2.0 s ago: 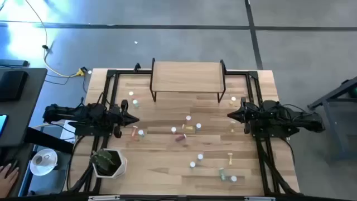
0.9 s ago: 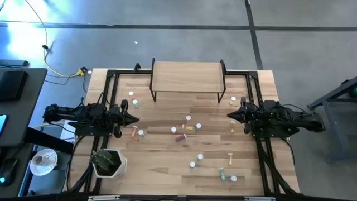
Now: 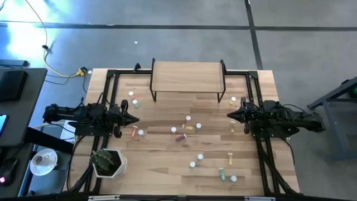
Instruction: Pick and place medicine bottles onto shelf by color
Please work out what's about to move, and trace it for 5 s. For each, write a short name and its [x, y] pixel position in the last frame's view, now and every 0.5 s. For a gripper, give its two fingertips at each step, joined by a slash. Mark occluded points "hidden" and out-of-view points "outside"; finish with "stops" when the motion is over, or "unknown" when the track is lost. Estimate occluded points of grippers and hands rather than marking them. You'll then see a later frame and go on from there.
robot's left gripper: [139, 121]/[139, 121] [139, 121]/[139, 121] [139, 121]/[139, 121] [139, 121]/[139, 121] [140, 119]/[139, 124] [140, 116]/[138, 122] [137, 105]/[135, 112] [150, 103]/[150, 113] [161, 110]/[161, 119] [168, 118]/[167, 126] [174, 121]/[174, 130]

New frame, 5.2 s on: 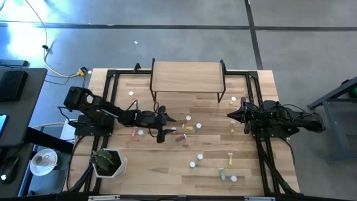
pink medicine bottle with white cap: [173, 131] [173, 131] [173, 131] [174, 130] [174, 130] [175, 118] [177, 107] [171, 66] [161, 58] [164, 63] hidden
robot's left gripper: [177, 122]/[176, 131] [176, 125]/[176, 133] [176, 126]/[176, 133] [176, 127]/[176, 132] [176, 127]/[176, 132] [178, 120]/[178, 124] [180, 101]/[180, 106] [171, 58]/[174, 62] [161, 54]/[164, 57] [163, 58]/[167, 61] [163, 60]/[166, 62]

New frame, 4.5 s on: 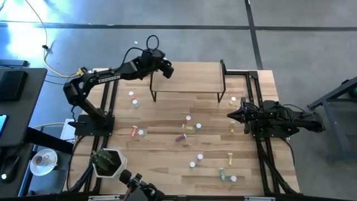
robot's left gripper: [163, 58]/[167, 61] [163, 60]/[166, 62] [162, 61]/[165, 63] [162, 61]/[166, 64] [162, 60]/[167, 63] [163, 54]/[168, 57] [174, 64]/[177, 69] [181, 86]/[183, 92] [182, 107]/[183, 113] stops

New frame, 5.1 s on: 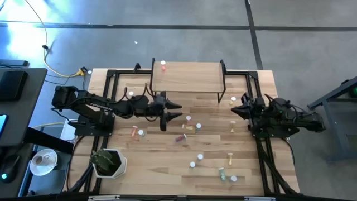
robot's right gripper: [231, 110]/[231, 110] [227, 105]/[227, 105] [226, 105]/[226, 104] [214, 114]/[214, 109] [208, 122]/[207, 116] [203, 126]/[203, 118] [198, 127]/[198, 120] [197, 130]/[197, 122] stops

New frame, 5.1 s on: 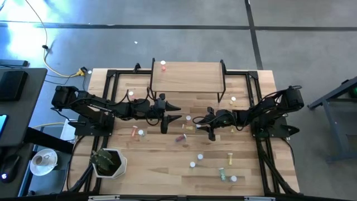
blue medicine bottle with white cap: [199, 127] [201, 120] [204, 109] [208, 91] [212, 73] [213, 64] stops
robot's left gripper: [181, 110]/[182, 116] [181, 110]/[182, 116] [181, 110]/[182, 116] [180, 95]/[182, 101] [182, 93]/[184, 99] [182, 94]/[184, 100] [182, 94]/[184, 100] [182, 94]/[184, 100] [182, 94]/[184, 100] [182, 93]/[183, 99] [181, 97]/[183, 103]
robot's right gripper: [197, 128]/[196, 124] [198, 124]/[198, 120] [203, 105]/[204, 101] [208, 79]/[210, 75] [214, 61]/[216, 58] [210, 64]/[213, 62] [209, 67]/[212, 64] [210, 66]/[214, 64] [210, 67]/[214, 63] [210, 63]/[215, 59] [215, 62]/[219, 58]

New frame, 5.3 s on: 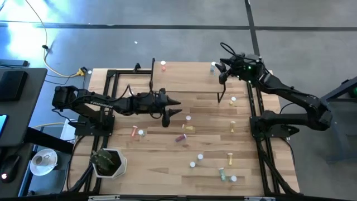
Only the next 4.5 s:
robot's left gripper: [181, 105]/[182, 111] [176, 126]/[176, 132] [162, 136]/[161, 143] [147, 133]/[145, 140] [142, 129]/[141, 137] [140, 130]/[140, 138] [140, 128]/[141, 136] stops
robot's right gripper: [215, 65]/[219, 60] [211, 79]/[214, 73] [209, 83]/[211, 78] [209, 84]/[212, 79] stops

